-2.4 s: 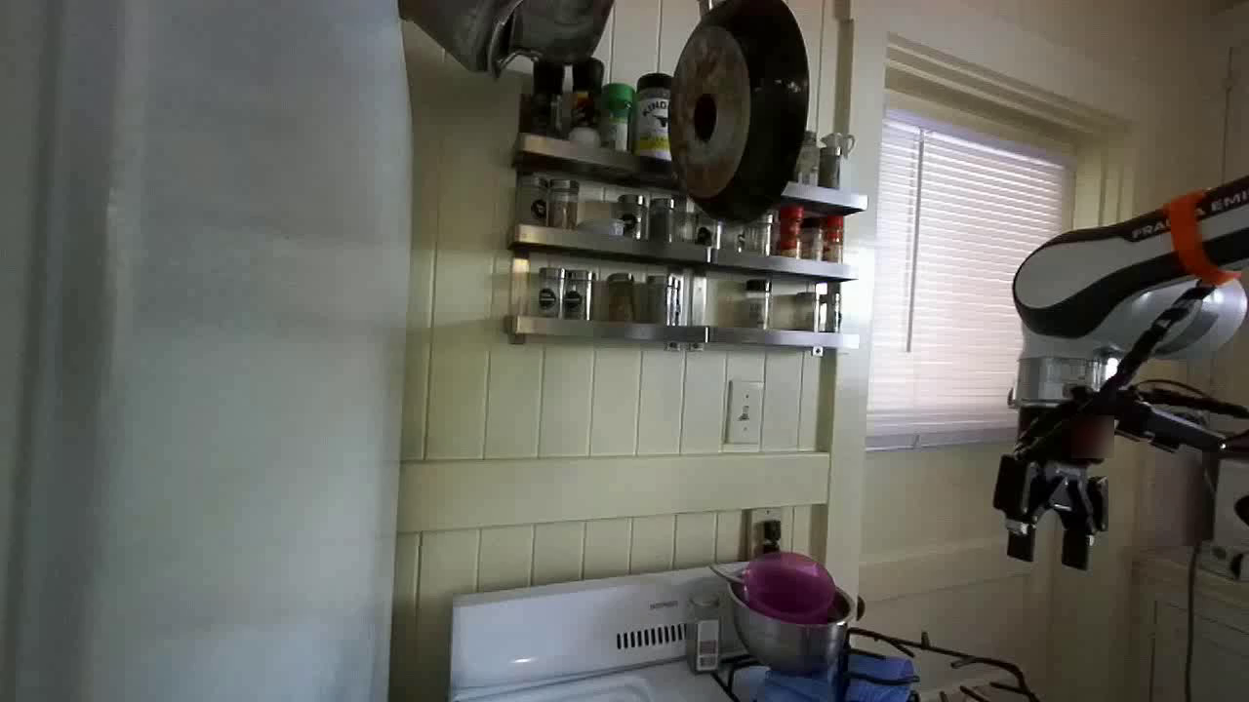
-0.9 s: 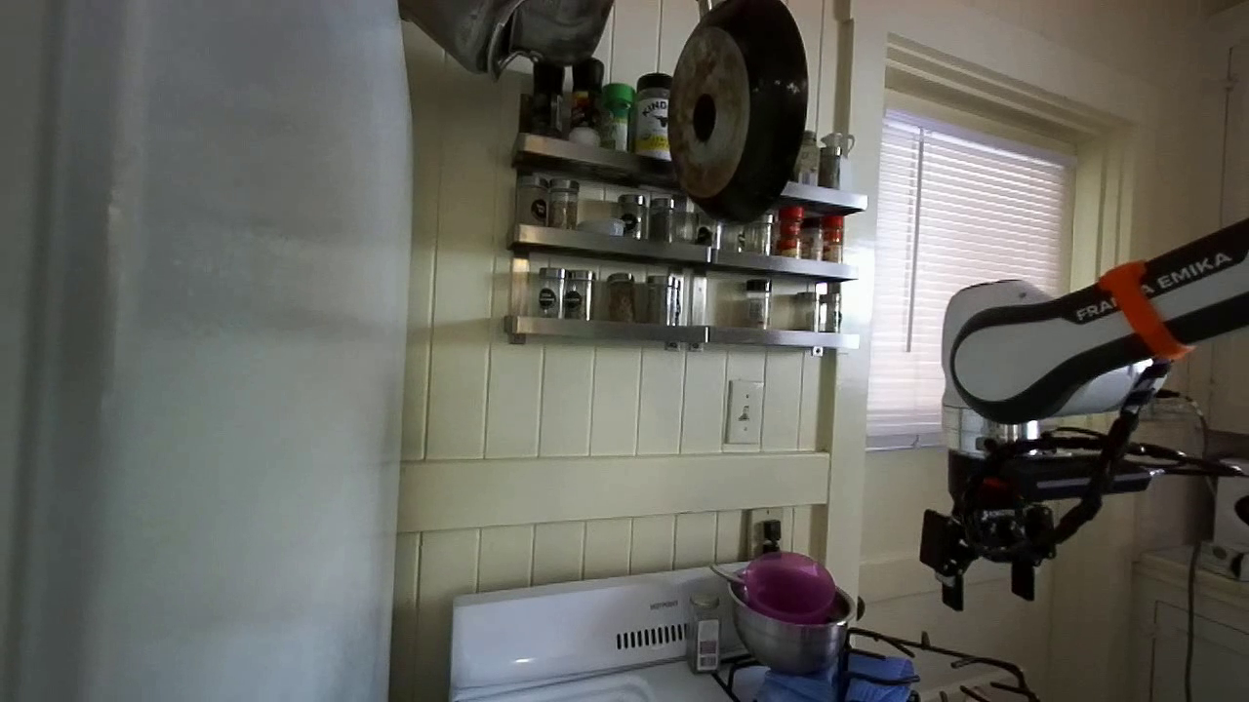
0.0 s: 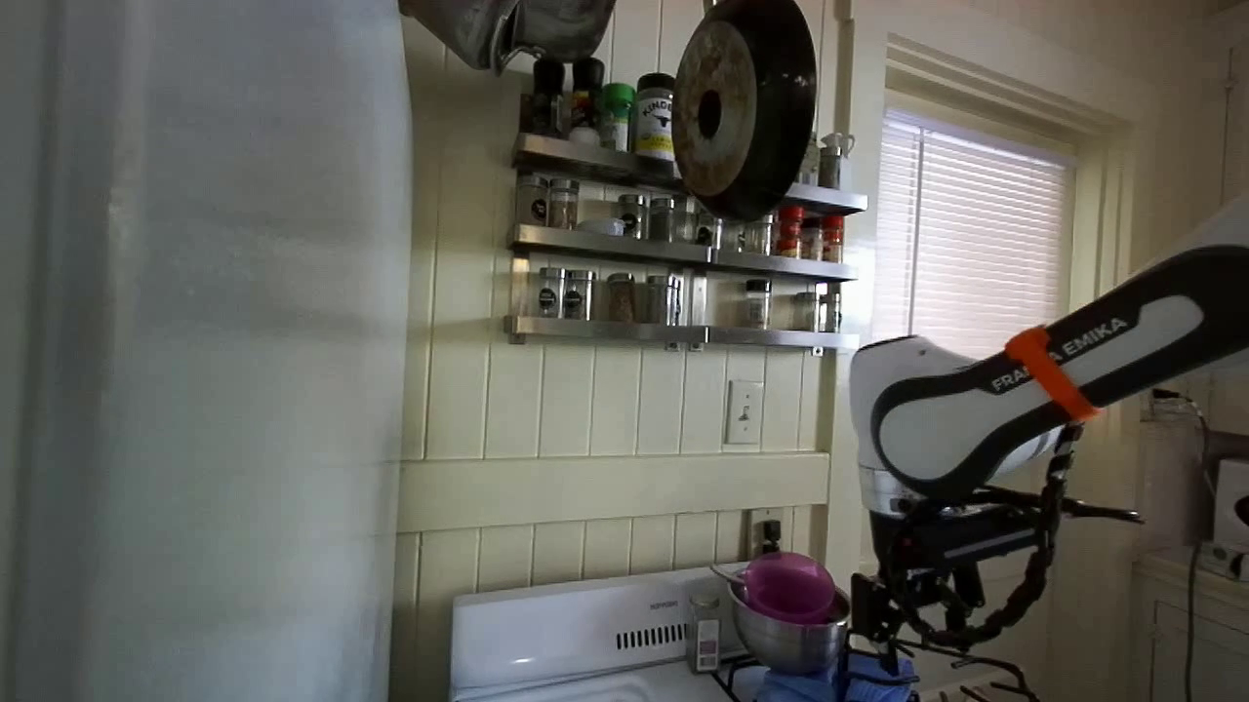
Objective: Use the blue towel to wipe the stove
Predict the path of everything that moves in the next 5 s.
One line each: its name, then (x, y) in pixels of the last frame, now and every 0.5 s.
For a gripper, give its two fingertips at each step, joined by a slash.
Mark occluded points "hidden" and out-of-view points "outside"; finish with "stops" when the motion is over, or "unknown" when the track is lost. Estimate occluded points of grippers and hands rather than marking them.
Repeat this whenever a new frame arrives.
gripper: (956, 648)/(894, 671) (871, 648)/(805, 676) (859, 654)/(794, 680) (840, 664)/(773, 688) (816, 663)/(755, 690) (808, 669)/(749, 700) (830, 669)/outside (840, 685)/outside (815, 700)/outside outside (744, 669)/(743, 670)

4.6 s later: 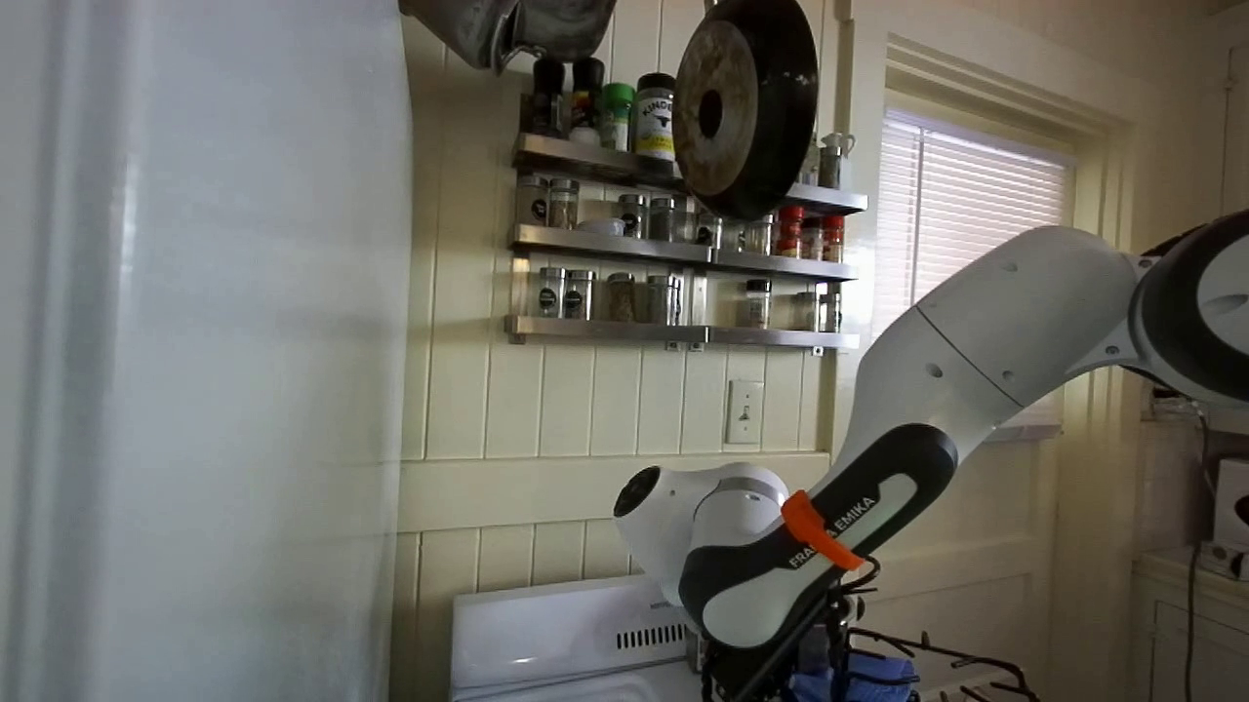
blue towel: (835, 682) (817, 680) (799, 676) (783, 672) (776, 668) (751, 659) (703, 645) (677, 629) stops
gripper: (791, 699)/(791, 700) (732, 664)/(731, 664) (687, 656)/(687, 657) (660, 637)/(660, 638) (651, 625)/(651, 626) (635, 591)/(635, 592) (604, 554)/(604, 555) (584, 506)/(585, 507) (580, 488)/(580, 489) (598, 469)/(598, 470) (597, 477)/(598, 478)

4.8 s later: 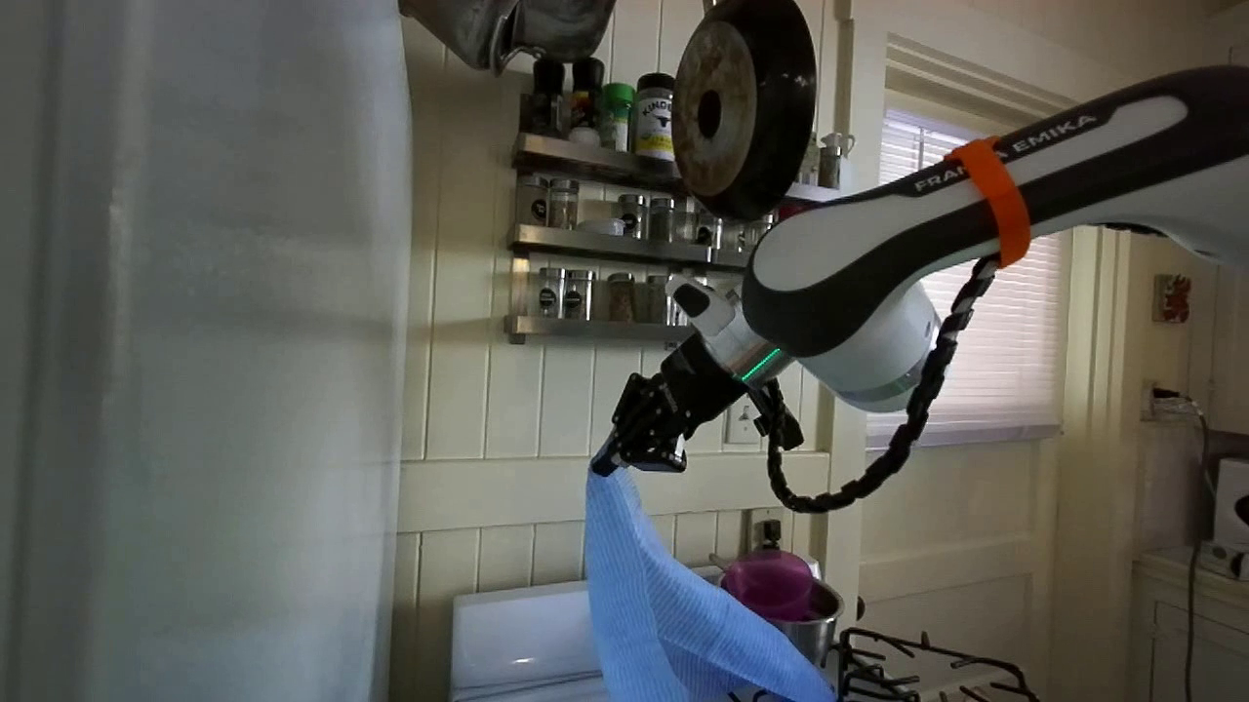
blue towel: (677, 620) (674, 625) (665, 617) (571, 611) (522, 621) (560, 665) hidden hidden hidden hidden hidden
gripper: (598, 469)/(598, 470) (598, 478)/(599, 479) (590, 471)/(590, 472) (486, 421)/(486, 422) (522, 445)/(522, 446) (582, 575)/(582, 576) outside outside outside outside outside

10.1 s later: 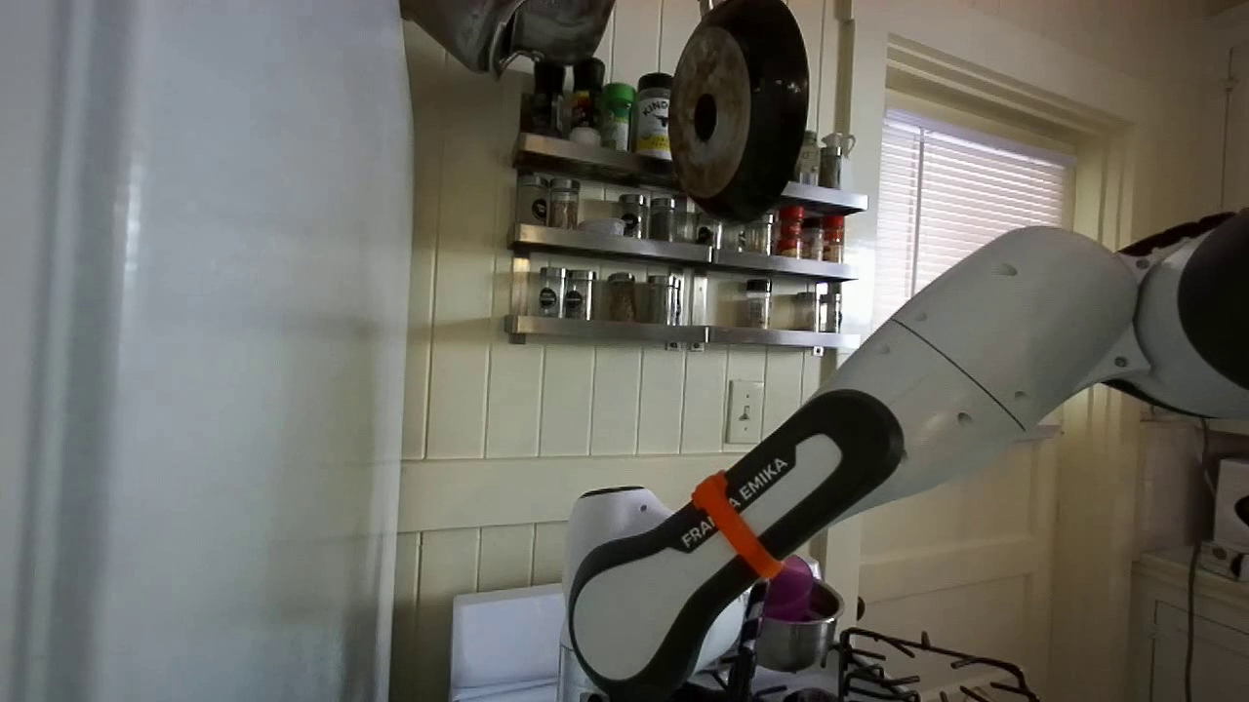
blue towel: hidden hidden hidden hidden hidden hidden hidden (677, 698) (667, 691) (660, 686) (637, 682)
gripper: outside outside outside outside outside outside outside outside outside outside (643, 699)/(641, 699)

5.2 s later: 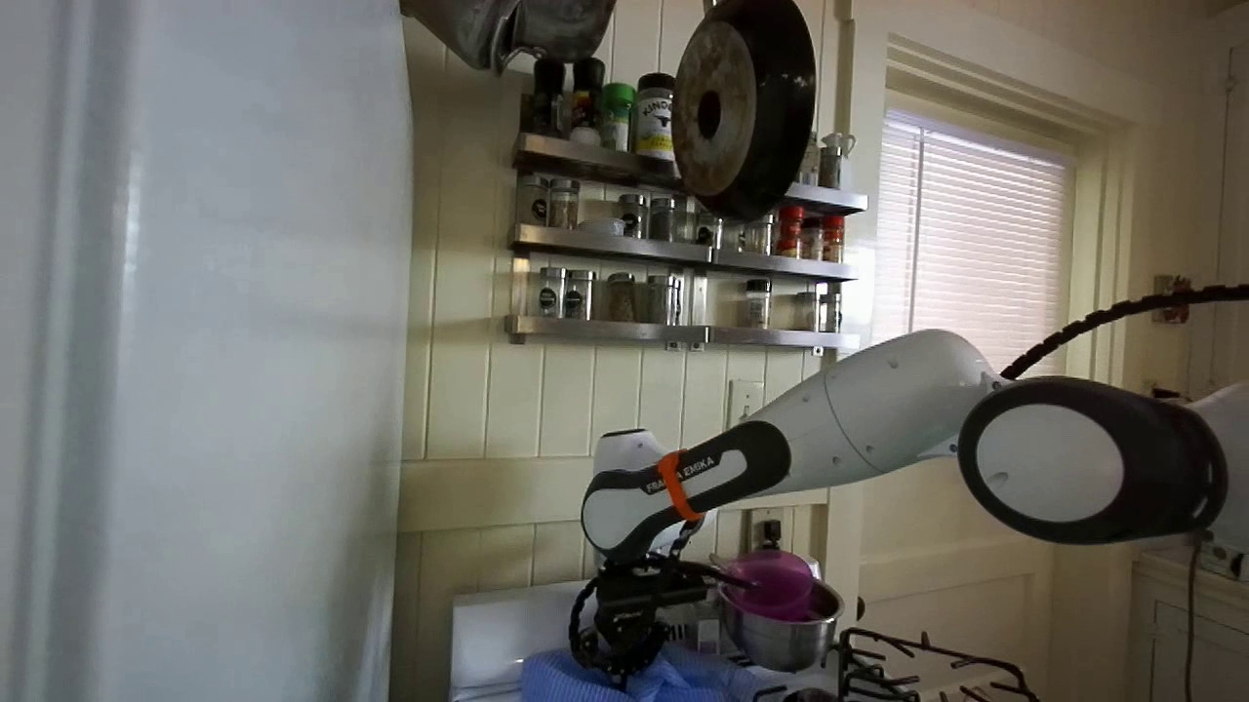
blue towel: (624, 681) (600, 681) (575, 681) (552, 681) (543, 681) (533, 689) (555, 694) (573, 698) (572, 700) hidden hidden
gripper: (628, 695)/(626, 696) (592, 693)/(590, 693) (565, 697)/(563, 698) outside outside outside outside outside outside outside outside

